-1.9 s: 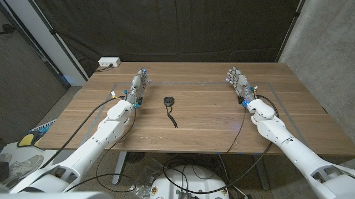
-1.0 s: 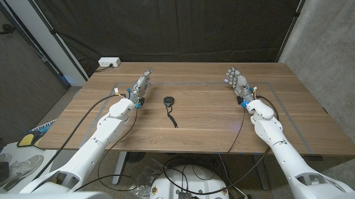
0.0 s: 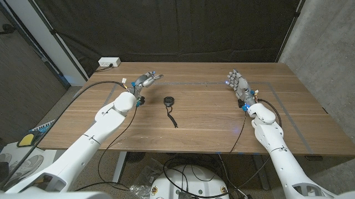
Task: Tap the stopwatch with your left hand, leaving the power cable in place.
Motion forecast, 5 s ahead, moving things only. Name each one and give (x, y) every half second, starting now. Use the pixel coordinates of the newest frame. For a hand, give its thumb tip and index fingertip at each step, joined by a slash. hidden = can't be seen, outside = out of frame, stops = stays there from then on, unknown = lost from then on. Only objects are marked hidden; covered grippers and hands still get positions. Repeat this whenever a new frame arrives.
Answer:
left robot hand: (163, 76)/(154, 72) (165, 79)/(156, 73) (166, 82)/(157, 74) (165, 84)/(156, 76) (164, 87)/(153, 77) (165, 90)/(153, 78) (168, 93)/(156, 80) (171, 97)/(158, 81) (173, 99)/(160, 83) (174, 100)/(161, 84) (175, 102)/(162, 85)
right robot hand: (235, 70)/(230, 72) (234, 71)/(229, 73) (233, 72)/(228, 74) (231, 72)/(227, 74) (231, 72)/(227, 75) (232, 73)/(228, 75) (234, 74)/(229, 76) (236, 74)/(231, 77) (238, 75)/(233, 77) stops

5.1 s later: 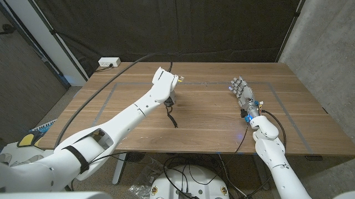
black stopwatch with lanyard: (169, 103) (169, 103) (169, 103) (169, 103) (169, 103) (169, 104) (168, 104) (166, 103) (164, 103) stops
left robot hand: (175, 103)/(162, 86) (177, 104)/(161, 87) (178, 106)/(160, 87) (176, 106)/(155, 88) (174, 106)/(156, 88) (173, 106)/(158, 89) (171, 106)/(159, 90) (170, 106)/(160, 91) stops
right robot hand: (240, 77)/(235, 78) (241, 77)/(236, 79) (244, 78)/(239, 80) (247, 79)/(241, 80) (250, 78)/(245, 79) (253, 77)/(247, 78) (255, 77)/(248, 78) (256, 77)/(251, 78) stops

